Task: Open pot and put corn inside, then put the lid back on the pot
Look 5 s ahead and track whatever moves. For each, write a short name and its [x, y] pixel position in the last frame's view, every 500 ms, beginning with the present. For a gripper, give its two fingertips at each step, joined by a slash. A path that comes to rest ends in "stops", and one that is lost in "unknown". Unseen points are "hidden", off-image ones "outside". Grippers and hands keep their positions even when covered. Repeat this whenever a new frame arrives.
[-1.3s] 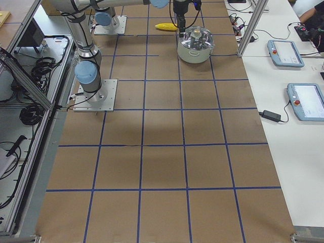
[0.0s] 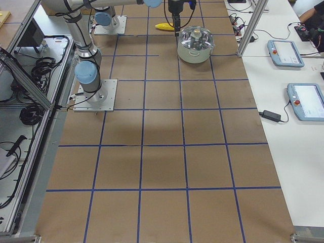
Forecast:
robot's right gripper: [175, 27]/[177, 36] [176, 27]/[177, 37] [181, 26]/[183, 36] [189, 24]/[191, 33] [194, 26]/[196, 34] [194, 27]/[196, 34] [195, 29]/[196, 37] [196, 30]/[198, 37] [197, 31]/[198, 36] stops

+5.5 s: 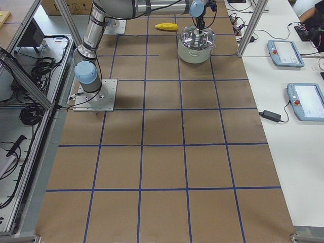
glass pot lid: [198, 37] [204, 44] [209, 50] [212, 54] [213, 55] [212, 55] [212, 55] [212, 55] [212, 54] [211, 54] [211, 51]
yellow corn cob: [167, 27] [167, 27] [167, 27] [167, 27] hidden hidden hidden [190, 27] [193, 32] [195, 40] [196, 47]
robot's left gripper: outside outside/[173, 1] [174, 13]/[173, 19] [172, 22]/[171, 28] [172, 25]/[171, 30] [177, 20]/[177, 22] [189, 12]/[189, 14] [196, 23]/[196, 25] [200, 33]/[201, 35] [202, 34]/[202, 38] [202, 28]/[202, 34]
robot's right gripper: [199, 29]/[201, 33] [203, 31]/[205, 35] [209, 40]/[212, 44] [213, 46]/[216, 52] [214, 45]/[217, 51] [213, 45]/[216, 51] [213, 45]/[215, 52] [213, 46]/[215, 52] [213, 45]/[215, 52] [213, 44]/[215, 50] [212, 42]/[214, 47]

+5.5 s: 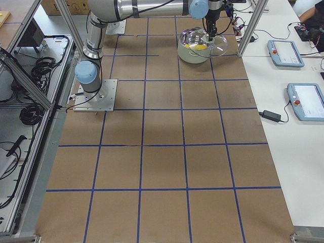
glass pot lid: [208, 44] [205, 41] [201, 38] [199, 36] [198, 37] stops
robot's left gripper: [196, 8]/[196, 14] outside outside stops
robot's right gripper: [209, 35]/[211, 41] [206, 32]/[207, 37] [204, 30]/[205, 35] [201, 29]/[202, 33] [200, 29]/[201, 34] [199, 29]/[199, 34] [198, 31]/[199, 35] stops

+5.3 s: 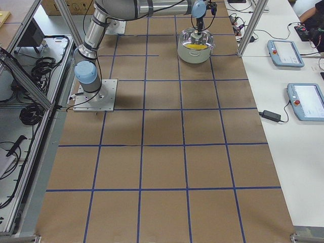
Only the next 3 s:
robot's right gripper: [198, 27]/[199, 35] [203, 25]/[205, 34] [202, 27]/[205, 38] [182, 29]/[185, 39] [178, 29]/[181, 39] [178, 31]/[181, 41] [177, 32]/[180, 41]

